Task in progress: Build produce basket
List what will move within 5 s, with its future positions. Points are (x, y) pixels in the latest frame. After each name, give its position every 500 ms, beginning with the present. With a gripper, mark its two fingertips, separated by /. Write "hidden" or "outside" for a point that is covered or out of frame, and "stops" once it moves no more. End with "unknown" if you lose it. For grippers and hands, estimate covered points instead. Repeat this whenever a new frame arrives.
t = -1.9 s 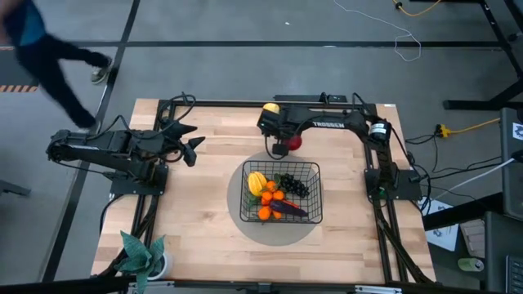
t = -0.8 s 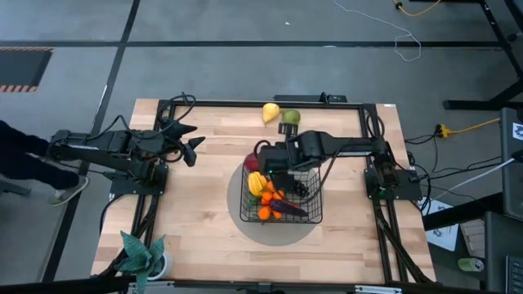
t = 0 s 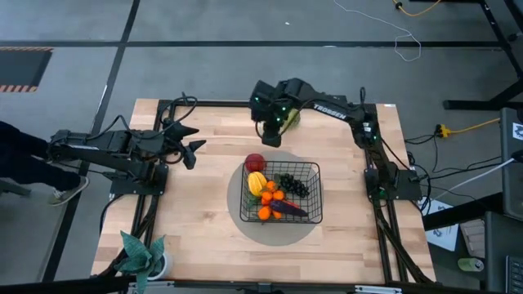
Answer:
robot's right gripper: (266, 133)/(266, 133) (279, 134)/(279, 132) (278, 156)/(278, 155) (267, 147)/(267, 146) (272, 141)/(273, 137) (290, 146)/(291, 142) (285, 142)/(284, 136) (272, 144)/(273, 140) (270, 158)/(271, 154) (269, 161)/(269, 157) (268, 167)/(268, 162)

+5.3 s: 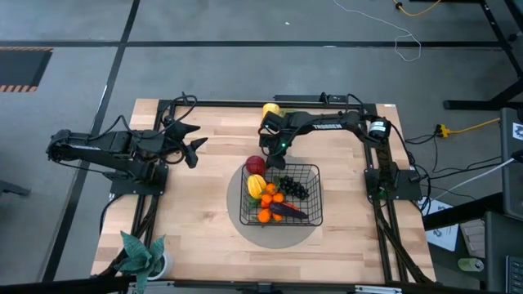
red pomegranate: (256, 165) (254, 165) (253, 165) (253, 162) (258, 157) (260, 155) (260, 155) (260, 155) (259, 156) (259, 152) (259, 146)
robot's right gripper: (267, 169)/(267, 164) (266, 170)/(267, 166) (265, 168)/(265, 167) (261, 160)/(261, 160) (261, 140)/(261, 140) (263, 141)/(263, 139) (263, 150)/(263, 143) (262, 158)/(259, 150) (261, 156)/(258, 149) (261, 155)/(259, 149) (259, 150)/(259, 150)

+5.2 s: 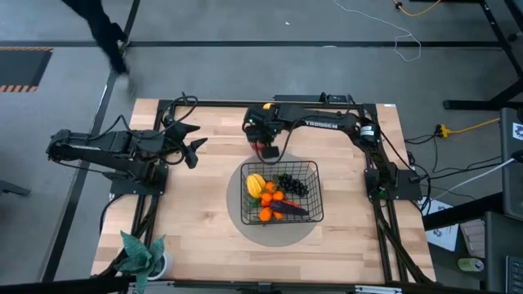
red pomegranate: (259, 143) (276, 146) (284, 167) (292, 174) (301, 177) stops
yellow pear: (270, 112) (270, 112) (270, 112) (270, 112) (270, 112) (270, 112) (270, 112) (270, 112) (270, 112) (256, 119) (248, 128)
robot's right gripper: (259, 140)/(259, 140) (274, 138)/(274, 138) (288, 164)/(288, 164) (289, 172)/(288, 165) (289, 140)/(289, 132) (299, 95)/(302, 88) (289, 100)/(292, 96) (289, 111)/(293, 107) (301, 127)/(304, 123) (318, 139)/(321, 134) (298, 122)/(301, 117)

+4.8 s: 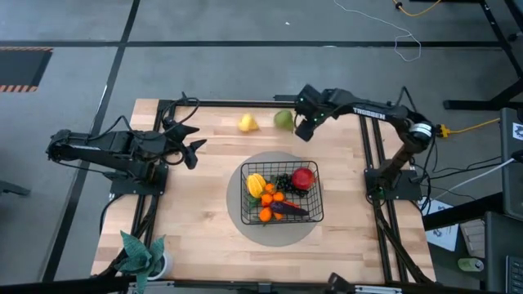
green pear: (284, 120) (288, 116) (283, 120) (290, 114) (289, 115) (287, 116) (286, 116) (285, 117) (283, 120) (281, 126) (280, 137)
yellow pear: (248, 123) (248, 135) (257, 143) (248, 136) stops
robot's right gripper: (305, 126)/(308, 121) (296, 121)/(300, 117) (291, 132)/(295, 128) (292, 130)/(297, 127) (292, 133)/(297, 130) (290, 132)/(295, 129) (291, 131)/(296, 129) (293, 130)/(298, 127) (296, 129)/(296, 129) (292, 128)/(292, 128) (288, 119)/(289, 119)

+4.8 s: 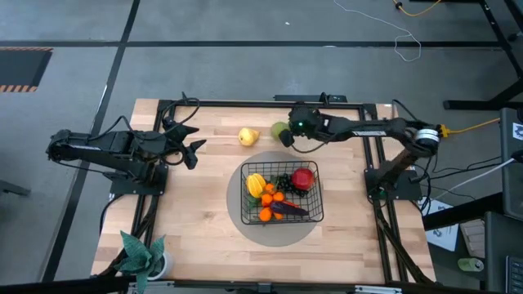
green pear: (280, 131) (279, 146) (282, 163) (289, 180) (297, 197) stops
robot's right gripper: (289, 123)/(289, 123) (289, 126)/(289, 126) (286, 151)/(286, 151) (286, 167)/(285, 163) (285, 159)/(285, 152) (275, 133)/(278, 126) (260, 131)/(261, 126) (256, 119)/(259, 115) (253, 135)/(255, 130) (249, 148)/(250, 143) (257, 142)/(258, 137)

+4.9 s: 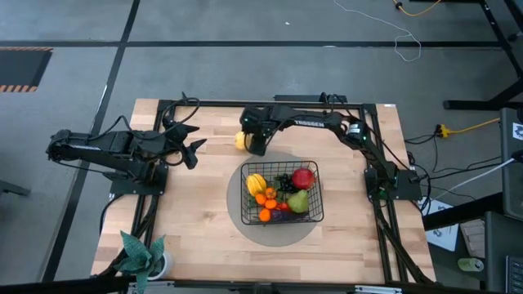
yellow pear: (244, 140) (244, 140) (244, 140) (243, 140) (241, 139) (238, 139) (235, 141) (230, 143) (229, 140) (222, 134) (228, 117)
robot's right gripper: (255, 140)/(257, 135) (255, 141)/(256, 136) (255, 143)/(257, 134) (254, 146)/(255, 135) (251, 145)/(252, 135) (250, 144)/(250, 134) (246, 153)/(246, 143) (238, 151)/(240, 142) (239, 149)/(239, 147) (234, 147)/(234, 147) (236, 127)/(236, 127)

